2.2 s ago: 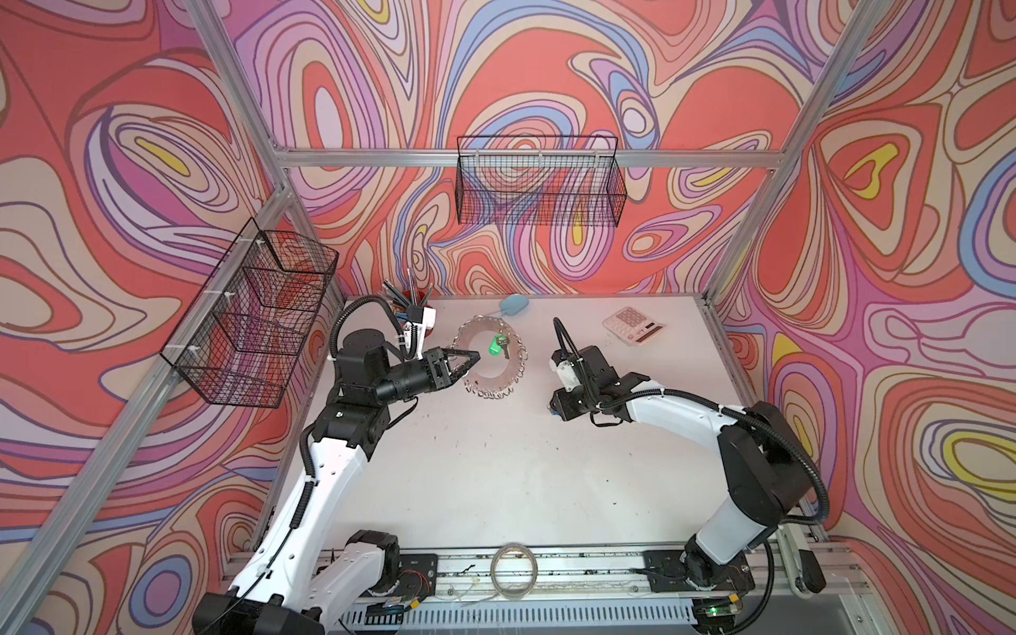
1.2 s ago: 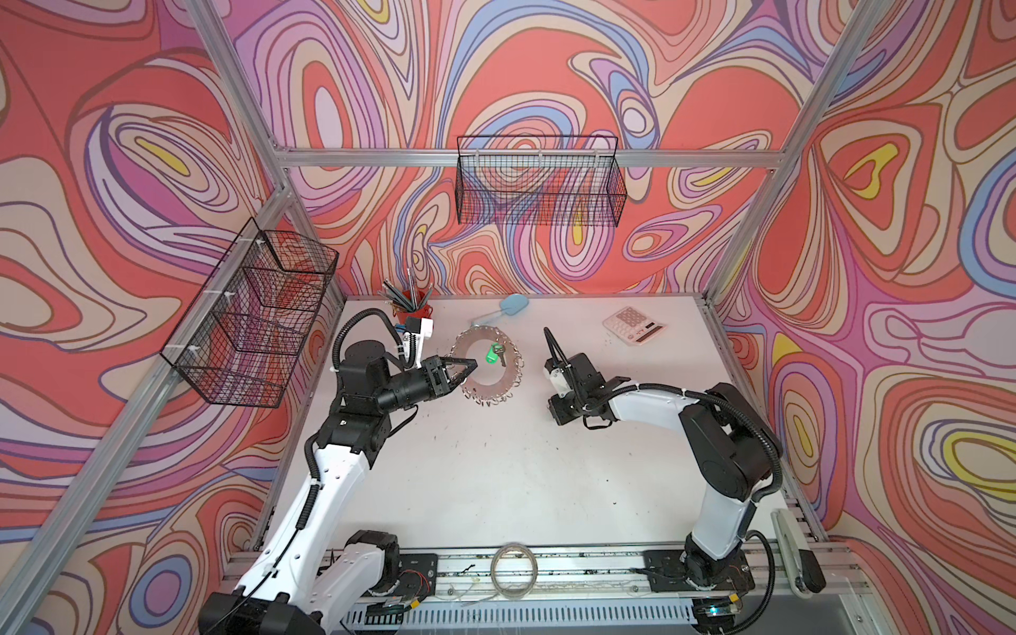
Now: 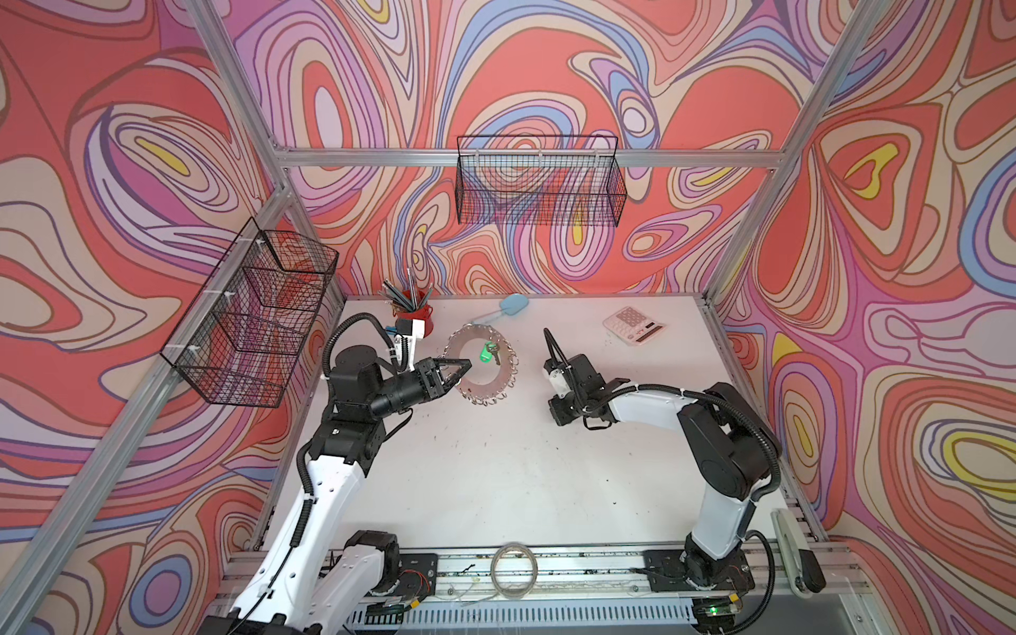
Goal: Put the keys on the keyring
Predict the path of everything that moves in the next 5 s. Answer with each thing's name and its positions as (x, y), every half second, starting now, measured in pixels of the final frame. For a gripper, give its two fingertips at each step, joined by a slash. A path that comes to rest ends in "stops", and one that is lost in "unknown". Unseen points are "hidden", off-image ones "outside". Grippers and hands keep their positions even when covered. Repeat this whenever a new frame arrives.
large metal keyring disc: (479, 364) (479, 367) (478, 368) (478, 369) (478, 370) (472, 367) (462, 344) (470, 333) stops
key with green tag: (487, 352) (487, 356) (486, 357) (486, 358) (486, 359) (480, 357) (470, 333) (477, 319) stops
key with blue tag: hidden hidden hidden hidden hidden hidden (525, 384) (501, 390) (484, 390) stops
robot's left gripper: (468, 364)/(469, 364) (468, 367)/(468, 367) (468, 367)/(468, 367) (468, 367)/(468, 367) (468, 369)/(468, 368) (461, 367)/(462, 366) (454, 345)/(455, 345) (465, 330)/(466, 329) stops
robot's right gripper: (553, 408)/(553, 408) (551, 407)/(558, 403) (555, 411)/(561, 409) (555, 413)/(560, 410) (556, 411)/(556, 411) (555, 399)/(555, 399) (526, 383)/(526, 383) (502, 395)/(502, 395) (487, 390)/(487, 390) (486, 379)/(486, 379) (491, 381)/(491, 381)

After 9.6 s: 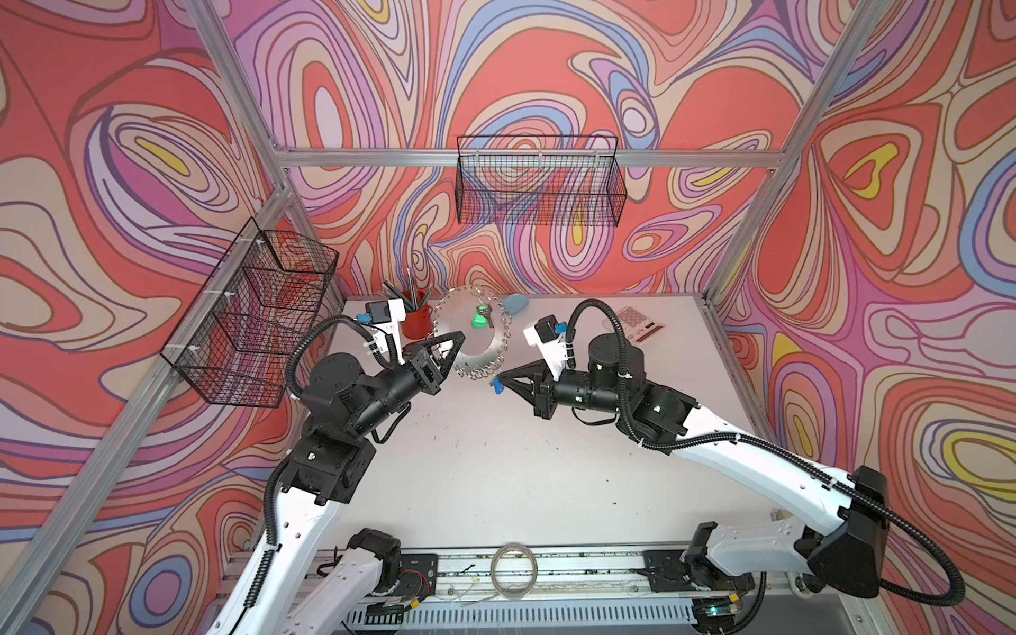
large metal keyring disc: (472, 332) (469, 331) (469, 330) (470, 330) (470, 332) (471, 333) (472, 333) (472, 331) (474, 331) (478, 337) (489, 344)
key with green tag: (479, 316) (478, 315) (478, 315) (478, 316) (480, 316) (481, 317) (481, 317) (481, 316) (482, 316) (486, 323) (499, 332)
key with blue tag: (497, 386) (493, 390) (492, 392) (491, 391) (496, 383) (498, 383) (498, 384) (497, 388) (502, 391) (514, 391) (523, 392)
robot's right gripper: (500, 378)/(500, 378) (500, 393)/(500, 393) (496, 385)/(496, 385) (494, 382)/(494, 382) (498, 376)/(498, 376) (500, 375)/(500, 375) (501, 377)/(501, 377) (498, 382)/(498, 382) (498, 384)/(498, 384) (521, 380)/(521, 380) (528, 386)/(528, 386)

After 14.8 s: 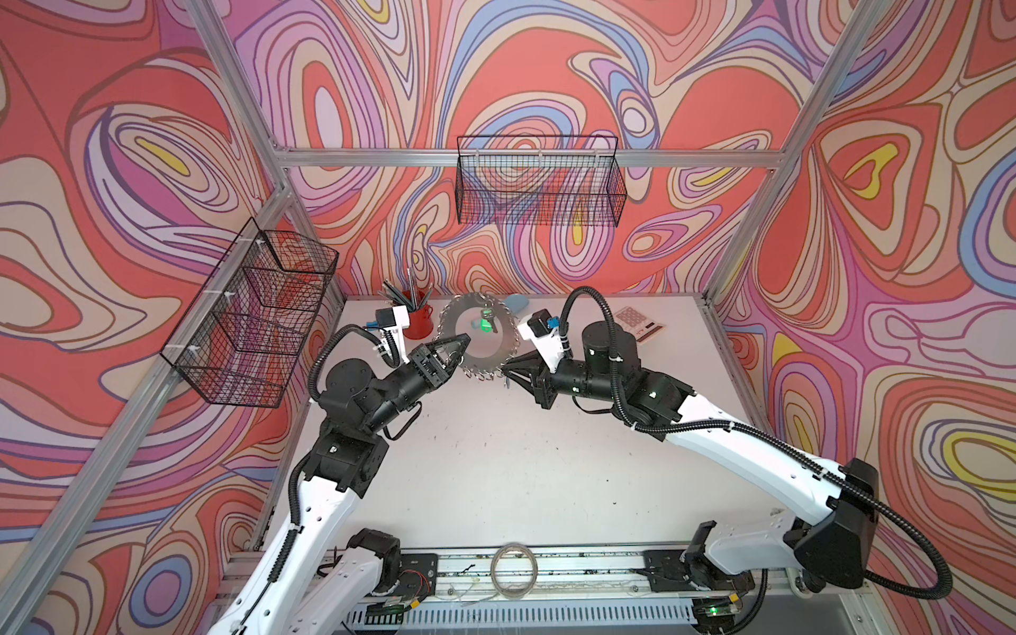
large metal keyring disc: (478, 335) (477, 335) (476, 335) (478, 350) (480, 368) (480, 388) (483, 406) (502, 393) (505, 391) stops
key with green tag: (486, 321) (485, 321) (484, 321) (481, 345) (478, 376) (478, 402) (497, 410) (524, 404) (525, 400) stops
key with blue tag: (506, 381) (503, 383) (499, 385) (497, 389) (495, 393) (494, 398) (497, 401) (499, 392) stops
robot's left gripper: (467, 338)/(468, 338) (467, 338)/(468, 338) (467, 339)/(467, 339) (466, 341)/(466, 341) (458, 359)/(464, 353) (457, 384)/(464, 374) (470, 408)/(477, 400) (464, 412)/(482, 413) (491, 417)/(506, 419) (497, 399)/(512, 401) (499, 402)/(513, 404)

